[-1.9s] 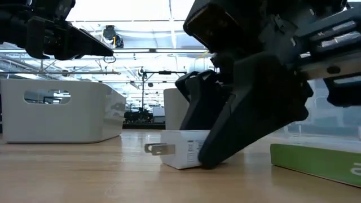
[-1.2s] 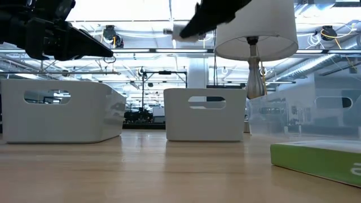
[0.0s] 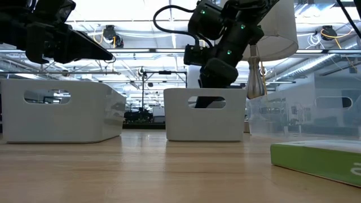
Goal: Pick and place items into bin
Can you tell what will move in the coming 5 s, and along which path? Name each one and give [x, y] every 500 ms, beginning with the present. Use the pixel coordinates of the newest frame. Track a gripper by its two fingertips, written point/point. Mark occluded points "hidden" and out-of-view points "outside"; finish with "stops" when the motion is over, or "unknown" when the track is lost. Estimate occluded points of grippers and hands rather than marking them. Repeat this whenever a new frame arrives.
robot's left gripper: [113, 56]/[112, 57] [113, 56]/[112, 57] [113, 56]/[112, 57] [113, 56]/[112, 57] [114, 58]/[113, 58] [118, 45]/[117, 44] [144, 19]/[142, 17] [204, 14]/[200, 11] [293, 33]/[288, 34] outside [359, 158]/[352, 188]
robot's right gripper: [197, 108]/[197, 108] [196, 103]/[196, 104] [215, 20]/[213, 22] [254, 14]/[254, 14] [271, 49]/[271, 49] [281, 29]/[281, 29] [279, 38]/[279, 38] [282, 42]/[282, 42] [282, 33]/[282, 33] stops

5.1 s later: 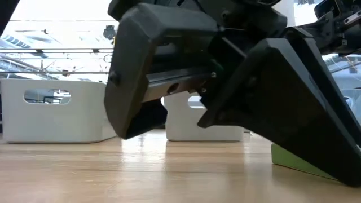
green and white box: [339, 160] [323, 92] [286, 40] [269, 31] [265, 48] [261, 51] [263, 47] [269, 37] [277, 32] [282, 58] [284, 72]
robot's left gripper: [352, 164]/[346, 186] [348, 88]/[348, 88] [258, 11]/[257, 11] [241, 43]/[241, 43] [241, 52]/[240, 52] [239, 55]/[239, 55] [242, 52]/[242, 52] [245, 48]/[245, 49] [254, 34]/[254, 34] [261, 75]/[261, 76] [262, 79]/[261, 80]
robot's right gripper: [281, 33]/[281, 33] [282, 31]/[282, 31] [280, 28]/[280, 28] [270, 57]/[270, 57] [273, 68]/[273, 68] [278, 76]/[278, 76] [291, 82]/[291, 82] [310, 102]/[310, 102] [307, 116]/[307, 116] stops

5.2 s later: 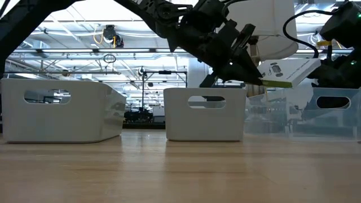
green and white box: [284, 73] [285, 73] [289, 67] [284, 96] [280, 126] [279, 131] [279, 131] [279, 131] [276, 132] stops
clear plastic bin: [303, 114] [303, 114] [303, 114] [301, 114] [298, 114] [298, 114] [298, 114] [298, 114] [294, 114] [292, 114] [291, 114]
robot's left gripper: [263, 78]/[262, 80] [264, 76]/[262, 80] [269, 69]/[265, 77] [267, 74]/[261, 84] [241, 13]/[236, 22] outside [114, 19]/[114, 19] [99, 21]/[99, 21] stops
robot's right gripper: [304, 116]/[304, 116] [304, 116]/[304, 116] [304, 116]/[304, 116] [304, 116]/[304, 116] [297, 110]/[297, 110] [290, 98]/[290, 98] [306, 66]/[306, 66] [346, 97]/[346, 97] [343, 114]/[343, 114] [332, 100]/[332, 100] [333, 67]/[333, 67]

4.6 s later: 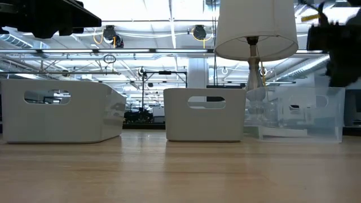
clear plastic bin: [291, 114] [291, 114] [291, 114] [283, 115] stops
pale green and white box: hidden hidden hidden hidden hidden hidden hidden hidden [353, 49] [312, 38] [272, 42]
robot's right gripper: [327, 90]/[327, 90] [345, 66]/[345, 66] [327, 98]/[327, 98] [317, 98]/[317, 98] outside outside outside outside outside [316, 44]/[316, 44] [275, 48]/[275, 48]

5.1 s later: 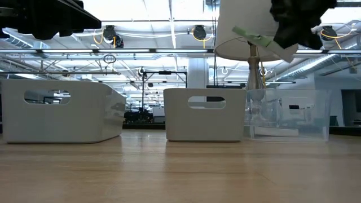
pale green and white box: [264, 44] [259, 75] [265, 94] [269, 104] [271, 114] [271, 122] stops
robot's right gripper: [270, 53]/[270, 53] [269, 82]/[269, 82] [273, 96]/[273, 96] [277, 103]/[277, 103] [277, 105]/[278, 105] [272, 101]/[276, 102] [275, 58]/[279, 65] [348, 37]/[347, 52] outside outside outside

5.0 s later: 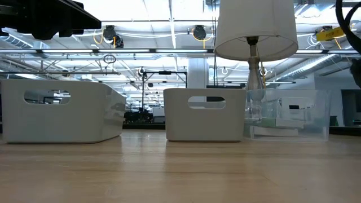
flat white box: hidden [327, 67] [289, 63] [282, 94] [279, 108] [279, 112] stops
robot's left gripper: [100, 23]/[98, 23] [100, 23]/[98, 23] [100, 23]/[98, 23] [100, 25]/[98, 25] [100, 25]/[98, 25] [100, 25]/[98, 25] [105, 26]/[104, 26] outside [88, 20]/[88, 20] [81, 21]/[81, 21] [79, 29]/[79, 29]
robot's right gripper: outside [349, 63]/[349, 63] [299, 59]/[299, 59] [281, 85]/[281, 85] [281, 97]/[281, 97] [271, 79]/[275, 83] [264, 20]/[264, 20] [272, 24]/[272, 25] [279, 33]/[279, 33] [284, 41]/[284, 41] [284, 53]/[284, 53]

